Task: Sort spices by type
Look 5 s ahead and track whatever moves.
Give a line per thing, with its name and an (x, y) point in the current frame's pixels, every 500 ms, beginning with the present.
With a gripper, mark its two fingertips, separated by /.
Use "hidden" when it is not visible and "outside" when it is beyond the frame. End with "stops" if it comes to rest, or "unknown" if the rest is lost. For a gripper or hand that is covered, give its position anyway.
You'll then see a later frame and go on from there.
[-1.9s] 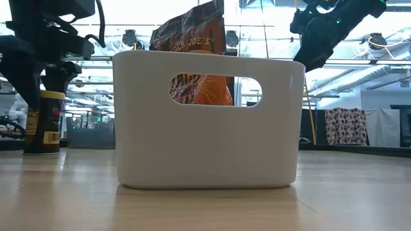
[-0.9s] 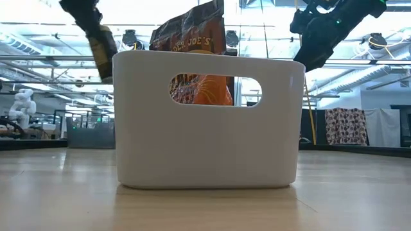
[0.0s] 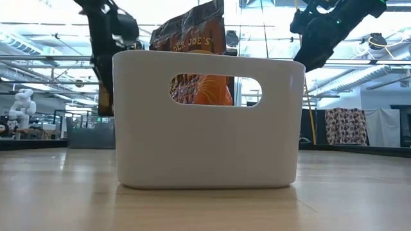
dark spice jar with yellow lid: (108, 98) (114, 120) (113, 124) (113, 127) stops
robot's left gripper: (106, 89)/(109, 90) (114, 110)/(117, 111) (113, 114)/(117, 115) (113, 114)/(117, 115) (112, 114)/(115, 115) (113, 99)/(116, 100) (115, 71)/(116, 64) (107, 42)/(101, 24) (46, 54)/(32, 35) outside outside

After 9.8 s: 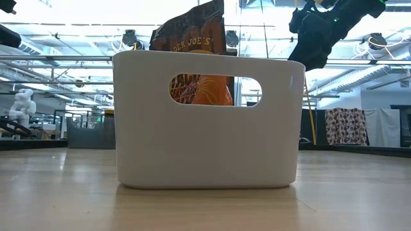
dark spice jar with yellow lid: hidden hidden hidden (47, 82) (73, 82) (89, 84) (92, 100) (99, 120) (104, 126) (107, 130) (110, 130)
robot's left gripper: outside outside outside (25, 58)/(4, 48) (68, 69)/(65, 62) (85, 65)/(90, 63) (87, 84)/(93, 85) (93, 105)/(100, 106) (101, 114)/(110, 114) (99, 118)/(109, 118) (98, 117)/(108, 117)

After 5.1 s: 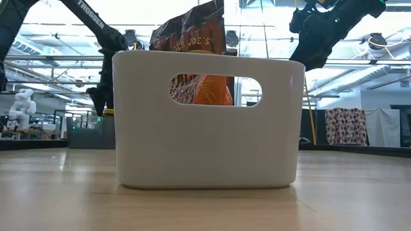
robot's left gripper: (99, 115)/(108, 115) (100, 100)/(111, 97) (137, 68)/(140, 58) (169, 35)/(160, 16) (184, 2)/outside (188, 3)/outside outside outside outside (185, 5)/outside (181, 13)/outside
robot's right gripper: (285, 70)/(286, 77) (285, 70)/(286, 77) (285, 70)/(286, 77) (289, 57)/(291, 72) (346, 23)/(347, 56) outside outside outside outside (326, 50)/(321, 62) (249, 84)/(246, 88)

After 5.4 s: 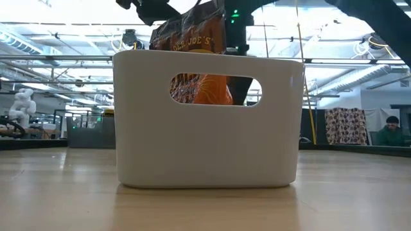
robot's left gripper: (180, 16)/outside (180, 16)/outside (180, 17)/(170, 0) (196, 47)/(196, 38) (225, 70)/(230, 64) (220, 101)/(236, 91) (218, 106)/(234, 98) (222, 103)/(237, 96) (221, 103)/(236, 97) (220, 104)/(236, 98) (220, 114)/(236, 109)
robot's right gripper: (238, 110)/(234, 112) (239, 115)/(233, 117) (242, 99)/(236, 103) (261, 57)/(260, 63) (287, 57)/(289, 67) (296, 71)/(297, 80) stops

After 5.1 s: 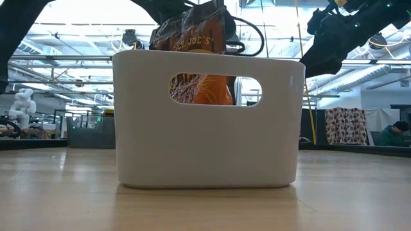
dark spice jar with yellow lid: hidden hidden hidden hidden (114, 71) (110, 80) (103, 95) (97, 110) (96, 117) (99, 119) (99, 123)
robot's left gripper: (219, 115)/(235, 111) (219, 115)/(235, 111) (221, 115)/(232, 112) (202, 81)/(211, 74) (138, 54)/(146, 51) (95, 74)/(107, 76) (88, 89)/(101, 92) (95, 99)/(107, 100) (100, 109)/(113, 111) (99, 110)/(112, 112) (94, 110)/(110, 113)

